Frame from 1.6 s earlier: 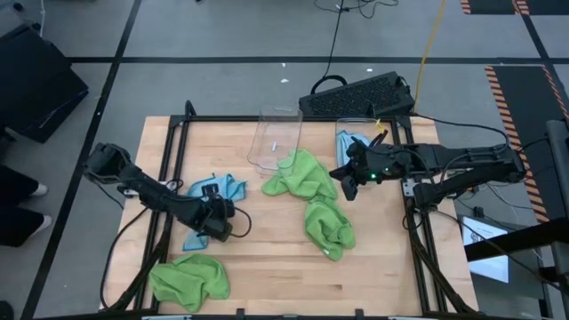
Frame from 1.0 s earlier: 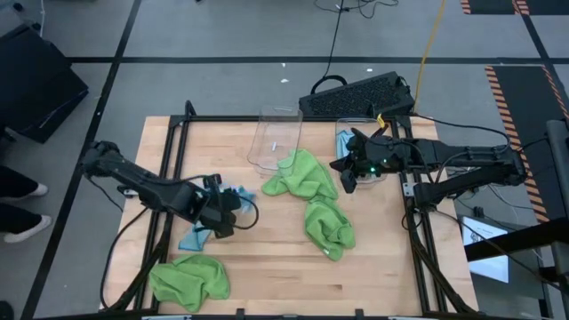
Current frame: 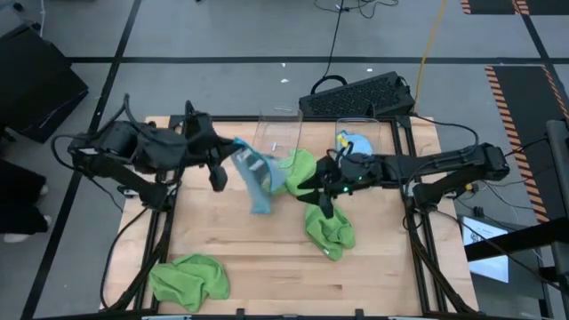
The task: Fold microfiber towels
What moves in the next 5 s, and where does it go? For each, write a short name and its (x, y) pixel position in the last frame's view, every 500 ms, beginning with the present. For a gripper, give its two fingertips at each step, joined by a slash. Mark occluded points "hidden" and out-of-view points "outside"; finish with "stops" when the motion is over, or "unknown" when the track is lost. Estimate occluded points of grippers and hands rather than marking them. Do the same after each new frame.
blue microfiber towel: (258, 173) (260, 170) (263, 166) (264, 166) (264, 169) (266, 166) (266, 166) (265, 160) (265, 164) (272, 178) (279, 192)
robot's left gripper: (245, 143)/(245, 143) (255, 126)/(255, 126) (256, 127)/(256, 127) (256, 126)/(256, 126) (256, 125)/(256, 125) (256, 122)/(256, 122) (256, 118)/(256, 118) (256, 119)/(256, 119) (256, 118)/(256, 118) (253, 133)/(253, 133) (244, 157)/(244, 157)
robot's right gripper: (297, 196)/(298, 187) (290, 187)/(296, 172) (277, 174)/(288, 156) (283, 154)/(298, 140) (286, 169)/(295, 157) (290, 173)/(294, 167) (290, 177)/(291, 175) (293, 178)/(295, 173) (295, 177)/(295, 176) (307, 175)/(307, 175) (328, 173)/(328, 172)

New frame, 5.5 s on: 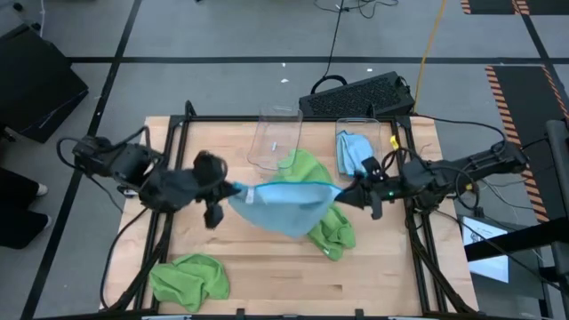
blue microfiber towel: (285, 205) (282, 250) (269, 269) (268, 232) (266, 219) (264, 208) (259, 206) (255, 206) (250, 205) (248, 202) (248, 193)
robot's left gripper: (242, 189)/(242, 189) (226, 246)/(226, 246) (218, 278)/(218, 278) (221, 213)/(221, 213) (219, 194)/(219, 194) (212, 186)/(212, 186) (202, 197)/(202, 197) (195, 166)/(195, 166) (203, 179)/(203, 180) (197, 171)/(197, 172) (194, 162)/(194, 163)
robot's right gripper: (332, 197)/(332, 197) (328, 233)/(328, 233) (311, 250)/(311, 250) (301, 188)/(301, 188) (309, 175)/(309, 175) (305, 157)/(305, 157) (300, 182)/(300, 182) (298, 167)/(298, 167) (301, 177)/(301, 177) (302, 166)/(302, 166) (301, 154)/(301, 154)

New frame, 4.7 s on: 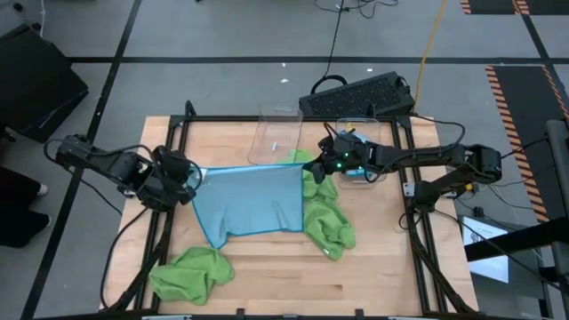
robot's left gripper: (193, 171)/(193, 171) (195, 164)/(195, 164) (201, 180)/(201, 180) (200, 182)/(200, 182) (199, 189)/(200, 190) (200, 190)/(200, 190) (199, 194)/(199, 194) (199, 196)/(199, 196) (200, 191)/(201, 191) (201, 179)/(201, 179) (202, 167)/(202, 168)
robot's right gripper: (302, 166)/(302, 166) (302, 153)/(302, 153) (303, 171)/(303, 171) (306, 187)/(306, 187) (308, 192)/(308, 192) (307, 192)/(307, 192) (306, 200)/(306, 200) (302, 203)/(302, 203) (299, 188)/(299, 188) (302, 168)/(302, 168) (303, 153)/(303, 153)

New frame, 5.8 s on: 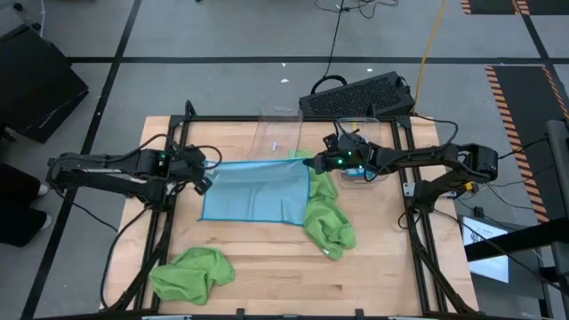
green microfiber towel: (329, 228) (329, 228) (329, 228) (329, 228) (329, 228) (329, 228) (330, 228) (337, 232) (349, 237) (361, 243) (361, 240)
robot's left gripper: (203, 165)/(203, 165) (203, 178)/(204, 179) (203, 183)/(203, 184) (203, 186)/(203, 186) (202, 189)/(203, 189) (203, 192)/(203, 192) (206, 191)/(212, 198) (206, 191)/(213, 198) (206, 193)/(212, 200) (215, 193)/(220, 200) (207, 199)/(214, 205)
robot's right gripper: (303, 161)/(303, 161) (303, 176)/(303, 176) (306, 183)/(306, 183) (308, 191)/(308, 191) (309, 194)/(309, 194) (310, 201)/(311, 200) (318, 217)/(321, 216) (329, 226)/(331, 225) (359, 236)/(360, 235) (351, 227)/(354, 226) (326, 199)/(330, 199)

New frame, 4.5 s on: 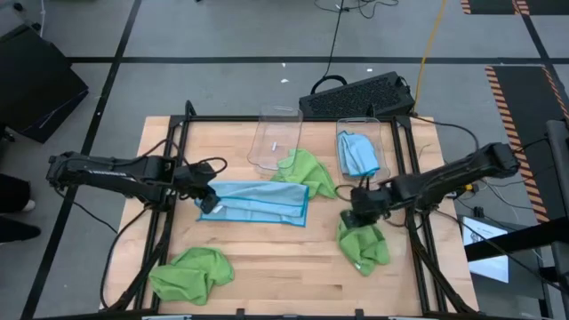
robot's left gripper: (215, 193)/(220, 200) (207, 199)/(214, 205) (199, 204)/(211, 209) (196, 202)/(210, 207) (205, 191)/(215, 197) (197, 190)/(205, 199) (195, 195)/(201, 205) (197, 199)/(199, 201) stops
robot's right gripper: (351, 227)/(354, 226) (326, 199)/(330, 199) (324, 196)/(328, 197) (324, 197)/(328, 197) (324, 199)/(328, 200) (324, 199)/(328, 200) (324, 199)/(328, 200) (323, 199)/(327, 199) (317, 192)/(322, 191) (299, 210)/(303, 203) (299, 214)/(305, 214)

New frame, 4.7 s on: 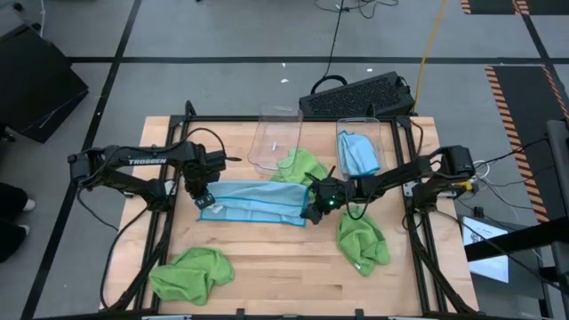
blue microfiber towel: (253, 202) (253, 202) (253, 202) (253, 202) (253, 202) (253, 202) (252, 202) (252, 202) (253, 202) (262, 211) (284, 231)
robot's left gripper: (198, 200)/(198, 200) (199, 200)/(200, 200) (200, 200)/(200, 200) (200, 200)/(200, 200) (200, 201)/(200, 201) (200, 201)/(200, 201) (201, 200)/(201, 200) (202, 200)/(202, 200) (199, 201)/(199, 201) (203, 205)/(203, 205) (219, 230)/(219, 230)
robot's right gripper: (300, 216)/(304, 211) (298, 211)/(305, 211) (298, 207)/(305, 208) (298, 208)/(305, 209) (290, 215)/(297, 216) (290, 213)/(296, 214) (292, 209)/(296, 210) (295, 206)/(295, 206) (297, 199)/(297, 199) (305, 199)/(305, 199) (327, 217)/(327, 217)

